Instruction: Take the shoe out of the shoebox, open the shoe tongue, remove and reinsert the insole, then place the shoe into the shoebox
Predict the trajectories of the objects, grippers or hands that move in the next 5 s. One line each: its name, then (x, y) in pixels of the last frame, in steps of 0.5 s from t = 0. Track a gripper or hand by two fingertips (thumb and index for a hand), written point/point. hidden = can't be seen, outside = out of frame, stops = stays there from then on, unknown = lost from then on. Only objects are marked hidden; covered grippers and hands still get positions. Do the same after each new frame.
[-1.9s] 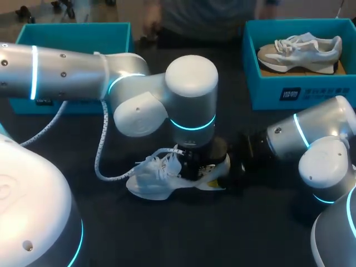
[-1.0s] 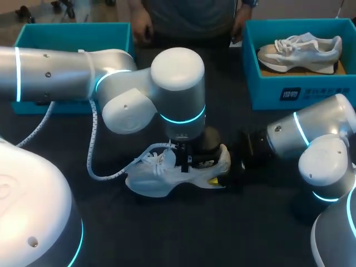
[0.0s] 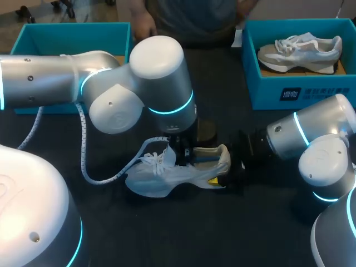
blue and black insole: (182, 167) (184, 164) (188, 160) (190, 158) (191, 157) (192, 157) (194, 156) (194, 156) (198, 147) (201, 132) (215, 109)
hand on the right: (236, 19)/(233, 24) outside outside outside outside outside outside outside (256, 23)/(260, 31) (242, 33)/(240, 42) (250, 32)/(252, 41)
robot's left gripper: (190, 160)/(190, 160) (192, 153)/(192, 154) (203, 146)/(203, 146) (201, 143)/(201, 151) (197, 134)/(196, 147) (202, 135)/(199, 148) (204, 140)/(200, 151) (202, 146)/(201, 151) (202, 140)/(202, 141) (203, 117)/(203, 118) (219, 98)/(219, 99)

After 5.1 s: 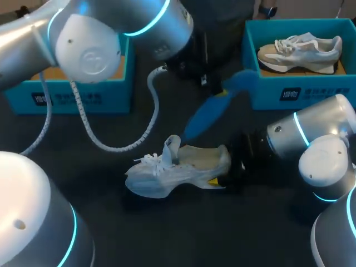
blue and black insole: (218, 105) (223, 89) (227, 79) (226, 77) (223, 71) (220, 65) (217, 67) (214, 69) stops
robot's left gripper: (224, 93)/(224, 94) (236, 73)/(236, 75) (229, 66)/(229, 68) (232, 64)/(232, 65) (229, 37)/(229, 38) (222, 37)/(222, 37) (215, 42)/(215, 42) stops
robot's right gripper: (209, 183)/(207, 162) (209, 183)/(207, 162) (209, 183)/(207, 162) (209, 183)/(207, 162) (209, 183)/(207, 162) (209, 183)/(207, 162) (209, 183)/(207, 162) (209, 185)/(207, 161) (216, 185)/(216, 162) (222, 179)/(224, 155) (225, 175)/(228, 150)

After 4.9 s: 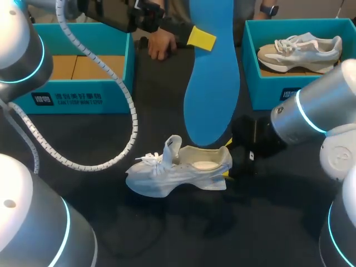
white sneaker: (178, 172) (178, 172) (178, 172) (178, 172) (178, 172) (178, 172) (178, 172) (178, 172) (178, 171) (182, 165) (188, 160)
hand on the right: (256, 32)/(259, 41) outside outside outside outside outside outside outside outside (248, 18)/(245, 24) (240, 20)/(237, 27)
robot's right gripper: (225, 176)/(228, 151) (223, 173)/(226, 146) (220, 172)/(224, 145) (221, 169)/(224, 143) (220, 170)/(223, 143) (217, 163)/(220, 137) (204, 161)/(204, 137) (197, 165)/(197, 146) (198, 160)/(198, 158) (201, 160)/(202, 160) (210, 168)/(210, 167)

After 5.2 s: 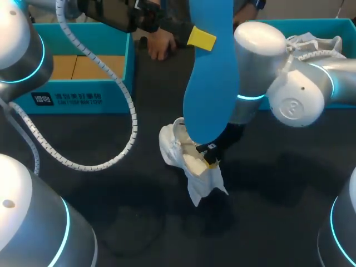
hand on the left: (174, 50)/(162, 60) (174, 48)/(162, 58) (168, 44)/(160, 51) (165, 41)/(157, 45) outside outside outside outside (191, 48)/(186, 55) (193, 50)/(187, 56) (191, 53)/(186, 60)
robot's right gripper: (210, 167)/(211, 167) (211, 167)/(212, 167) (208, 174)/(209, 174) (206, 178)/(207, 178) (206, 177)/(207, 177) (201, 178)/(207, 179) (187, 172)/(214, 177) (194, 161)/(221, 169) (198, 162)/(223, 170) (194, 147)/(218, 156) (208, 127)/(225, 140)

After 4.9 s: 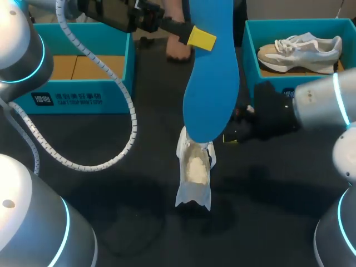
blue and black insole: (211, 68) (211, 68) (211, 68) (211, 68) (211, 68) (211, 68) (205, 65) (186, 60) (172, 61) (169, 70) (168, 77)
hand on the left: (191, 53)/(186, 60) (190, 54)/(185, 60) (190, 53)/(185, 59) (190, 53)/(185, 59) (190, 54)/(185, 61) (190, 55)/(185, 62) (189, 55)/(184, 63) (189, 53)/(181, 59) (196, 47)/(188, 55) stops
robot's left gripper: (214, 43)/(214, 43) (214, 43)/(214, 43) (214, 43)/(214, 43) (214, 43)/(214, 43) (214, 43)/(214, 43) (214, 43)/(214, 43) (213, 47)/(213, 47) (187, 51)/(187, 53) (172, 57)/(172, 59) (166, 65)/(165, 68) (164, 74)/(163, 76)
robot's right gripper: (205, 127)/(223, 139) (223, 117)/(232, 135) (225, 110)/(233, 130) (225, 104)/(231, 123) (223, 97)/(230, 116) stops

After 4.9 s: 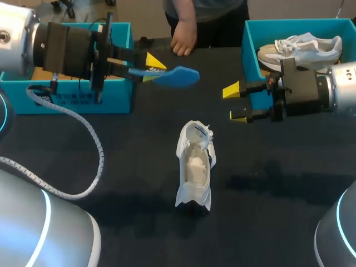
blue and black insole: (169, 77) (166, 79) (163, 82) (160, 84) (159, 86) (159, 86) (159, 84) (158, 74) (164, 73) (171, 75) (177, 82)
robot's left gripper: (165, 70)/(165, 73) (159, 81)/(158, 82) (157, 77)/(156, 78) (159, 86)/(159, 87) (158, 86)/(158, 88) (159, 86)/(158, 87) (159, 86)/(158, 87) (157, 74)/(156, 75) (164, 66)/(163, 67) (170, 73)/(169, 74) (178, 81)/(177, 82)
robot's right gripper: (223, 96)/(230, 115) (223, 96)/(230, 115) (223, 96)/(230, 115) (223, 96)/(230, 115) (223, 96)/(230, 115) (223, 96)/(230, 115) (223, 96)/(230, 115) (223, 96)/(230, 115) (219, 83)/(225, 103) (214, 65)/(219, 88) (211, 62)/(216, 86)

